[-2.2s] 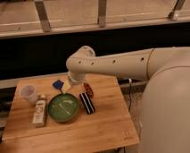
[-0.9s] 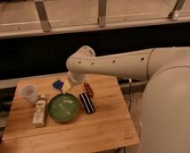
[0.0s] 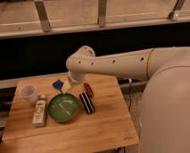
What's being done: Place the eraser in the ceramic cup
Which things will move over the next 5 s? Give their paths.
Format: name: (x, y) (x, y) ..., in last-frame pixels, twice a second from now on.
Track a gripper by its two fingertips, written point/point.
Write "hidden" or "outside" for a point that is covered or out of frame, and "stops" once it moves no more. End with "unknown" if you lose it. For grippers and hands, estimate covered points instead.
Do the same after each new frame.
black and white striped eraser: (87, 103) (87, 103) (87, 103) (87, 103) (87, 103) (87, 103) (87, 103) (87, 103) (88, 104) (88, 104) (88, 98)
robot's right gripper: (65, 92)/(83, 82) (71, 94)/(88, 86) (76, 97)/(93, 89) (77, 97)/(94, 90) (82, 100)/(99, 93) (83, 102)/(100, 95) (81, 102)/(98, 96) (79, 102)/(96, 97) (83, 102)/(90, 100) (86, 100)/(87, 100) (87, 94)/(88, 93)

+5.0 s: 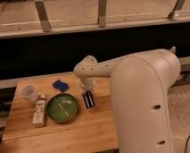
black and white striped eraser: (88, 98) (83, 88) (74, 80) (62, 72) (46, 66) (40, 64) (37, 64) (25, 67) (17, 72) (14, 78) (17, 82)
robot's right gripper: (87, 94)/(88, 93) (84, 84)/(85, 84) (71, 75)/(72, 74) (60, 68)/(61, 68) (45, 63)/(46, 62) (38, 61)/(39, 60) (37, 61)/(39, 60) (22, 64)/(24, 63) (12, 69)/(13, 68) (9, 77)/(10, 76) (13, 80)/(14, 79)

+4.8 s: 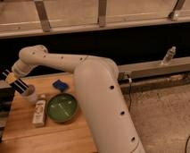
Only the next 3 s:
black and white striped eraser: (15, 82) (18, 82) (20, 83) (22, 84) (23, 84) (27, 88) (30, 93)
robot's right gripper: (12, 80)/(13, 79) (15, 80)/(16, 79) (19, 81)/(20, 80) (21, 82)/(22, 81) (17, 85)/(25, 78) (14, 88)/(29, 76) (14, 87)/(29, 76)

